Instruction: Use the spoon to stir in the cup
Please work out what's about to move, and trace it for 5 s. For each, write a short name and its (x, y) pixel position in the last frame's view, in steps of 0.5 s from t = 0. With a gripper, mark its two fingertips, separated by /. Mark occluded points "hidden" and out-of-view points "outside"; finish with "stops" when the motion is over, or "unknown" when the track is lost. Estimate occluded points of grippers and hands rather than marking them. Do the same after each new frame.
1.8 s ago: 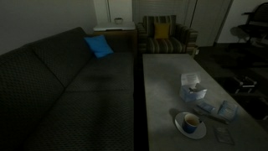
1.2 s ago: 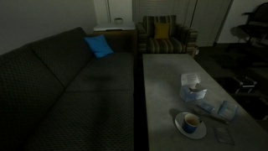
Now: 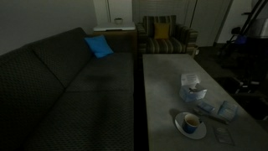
black robot gripper: (244, 77)/(253, 84) (235, 82)/(244, 91) (228, 89)/(235, 101) (220, 98)/(228, 113) (215, 104)/(224, 118) (212, 109)/(222, 123) (206, 112)/(213, 127) (207, 114)/(213, 128) (209, 114)/(215, 128) (212, 112)/(219, 125) (226, 117)/(236, 130)

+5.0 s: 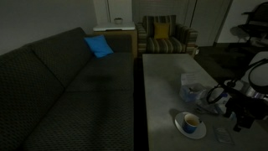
metal spoon: (212, 114) (212, 114) (212, 113) (212, 112) (212, 111) (212, 111) (212, 111) (212, 111) (212, 110) (216, 109) (223, 108)
black robot gripper: (226, 117)/(236, 130) (223, 116)/(234, 129) (219, 116)/(231, 128) (218, 110)/(229, 122) (216, 109)/(227, 122) (213, 108)/(222, 121) (215, 110)/(220, 119) (217, 112)/(218, 115) (217, 112)/(219, 115) (221, 112)/(223, 115) (231, 108)/(232, 111)

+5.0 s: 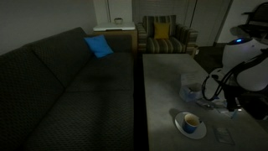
metal spoon: (223, 108) (217, 103) (211, 98) (205, 93) (200, 89) (195, 86) (194, 86) (201, 92) (205, 99) (206, 104) (209, 105)
black robot gripper: (231, 108)/(232, 111) (225, 102)/(227, 105) (220, 96)/(221, 98) (214, 90)/(216, 92) (210, 85)/(212, 87) (206, 79)/(207, 82) (206, 78)/(207, 81) (212, 84)/(212, 88) (215, 91)/(214, 95) (216, 97)/(215, 101) (219, 98)/(219, 102)

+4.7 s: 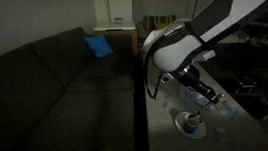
metal spoon: (206, 106) (211, 105) (211, 104) (212, 105) (211, 108) (208, 109) (204, 107) (194, 98) (185, 89) (179, 90) (190, 94)
black robot gripper: (216, 99)/(216, 102) (221, 97)/(221, 101) (221, 96)/(221, 100) (222, 97)/(222, 101) (221, 100)/(220, 104) (218, 102)/(217, 106) (214, 101)/(213, 104) (204, 93)/(203, 96) (193, 85)/(193, 88) (187, 87)/(188, 90) (197, 89)/(198, 92)

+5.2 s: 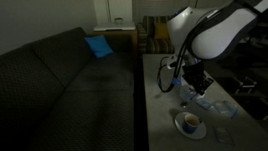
metal spoon: (195, 96) (207, 107) (214, 110) (208, 107) (206, 103) (204, 105) (205, 108) (205, 109) (205, 110) (204, 110) (208, 109)
black robot gripper: (201, 91)/(202, 94) (217, 99)/(219, 103) (224, 104)/(224, 107) (217, 102)/(217, 106) (215, 99)/(214, 102) (213, 100)/(213, 104) (215, 103)/(214, 106) (215, 103)/(214, 107) (214, 104)/(214, 107) (214, 104)/(213, 108) (218, 102)/(217, 105)

